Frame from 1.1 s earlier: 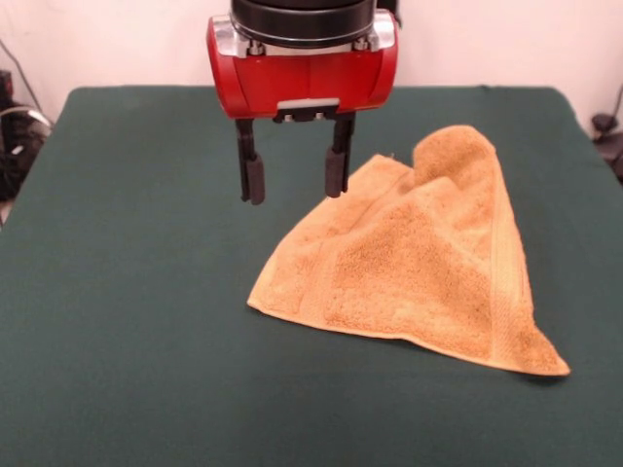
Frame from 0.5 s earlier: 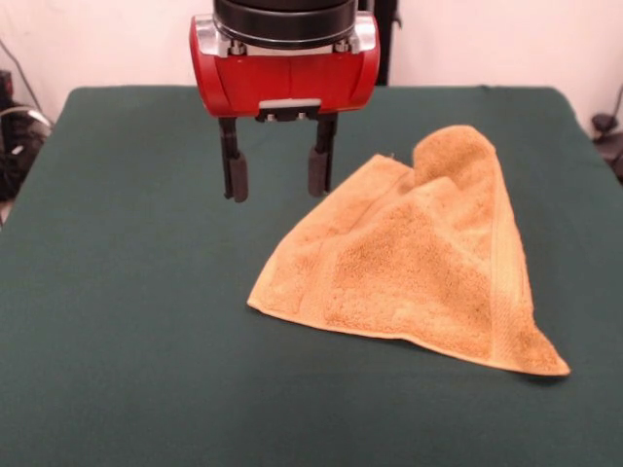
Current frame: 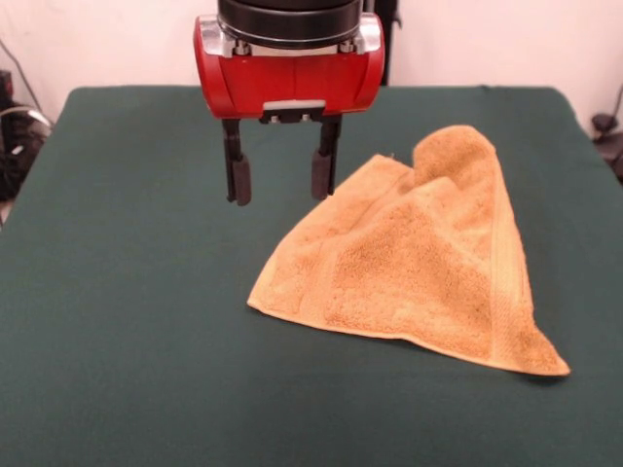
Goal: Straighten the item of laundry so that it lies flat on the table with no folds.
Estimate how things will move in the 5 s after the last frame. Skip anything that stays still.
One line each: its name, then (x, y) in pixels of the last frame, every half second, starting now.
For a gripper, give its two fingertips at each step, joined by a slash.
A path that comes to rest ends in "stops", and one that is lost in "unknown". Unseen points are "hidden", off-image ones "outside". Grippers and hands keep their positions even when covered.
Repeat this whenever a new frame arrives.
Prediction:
gripper: (313, 196)/(253, 199) (313, 203)/(253, 206) (296, 204)/(236, 205) (305, 198)/(246, 198) (324, 180)/(265, 179) (336, 179)/(276, 179) (325, 191)/(265, 190) (333, 188)/(272, 188) (347, 184)/(287, 184) (362, 182)/(304, 182) (357, 185)/(300, 184)

